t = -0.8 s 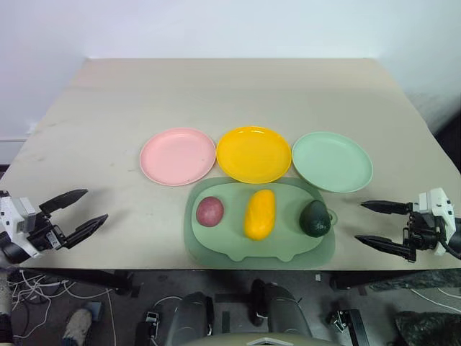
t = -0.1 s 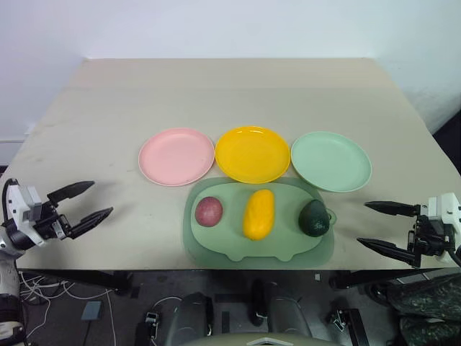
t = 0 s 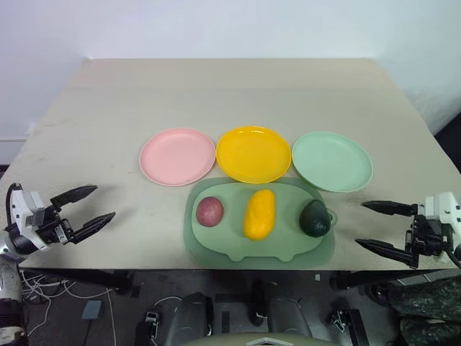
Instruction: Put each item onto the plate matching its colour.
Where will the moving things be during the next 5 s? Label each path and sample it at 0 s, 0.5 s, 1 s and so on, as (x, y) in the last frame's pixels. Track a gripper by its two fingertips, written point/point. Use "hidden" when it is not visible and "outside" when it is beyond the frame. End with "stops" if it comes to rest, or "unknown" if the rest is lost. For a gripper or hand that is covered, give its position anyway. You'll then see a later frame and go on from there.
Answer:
dark green avocado: (315, 218) (315, 218) (315, 218) (315, 218) (321, 213) (326, 185) (332, 156) (338, 157) (347, 163) (349, 165) (350, 166)
left gripper: (98, 187)/(115, 213) (114, 189)/(129, 217) (126, 189)/(139, 217) (131, 185)/(143, 214) (132, 185)/(144, 213) (134, 185)/(147, 212) (135, 185)/(149, 212) (135, 185)/(150, 212) (133, 182)/(149, 210) (136, 188)/(151, 218) (137, 195)/(152, 227)
right gripper: (362, 204)/(354, 240) (337, 197)/(321, 225) (322, 195)/(298, 214) (319, 200)/(294, 214) (320, 199)/(297, 212) (326, 172)/(303, 185) (332, 145)/(309, 157) (336, 141)/(314, 153) (302, 144)/(299, 171) (259, 182)/(282, 211) (239, 208)/(269, 230)

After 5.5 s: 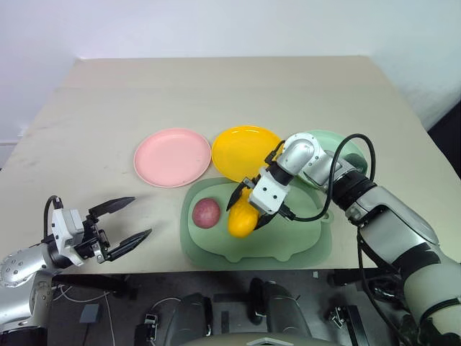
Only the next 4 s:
yellow mango: (245, 213) (251, 196) (258, 175) (264, 155) (265, 159) (267, 161) stops
reddish-purple passion fruit: (210, 212) (210, 212) (210, 212) (210, 212) (210, 212) (210, 212) (210, 210) (190, 182) (170, 154)
left gripper: (135, 197)/(152, 229) (142, 194)/(158, 225) (151, 191)/(165, 222) (159, 188)/(171, 220) (179, 188)/(189, 220) (199, 190)/(207, 221) (216, 195)/(222, 221) (192, 169)/(204, 189) (168, 142)/(185, 157)
right gripper: (226, 211)/(253, 231) (245, 192)/(264, 216) (267, 168)/(277, 198) (289, 144)/(290, 180) (317, 186)/(317, 223) (327, 199)/(324, 236) (336, 208)/(328, 246) (332, 205)/(325, 243) (328, 202)/(321, 239)

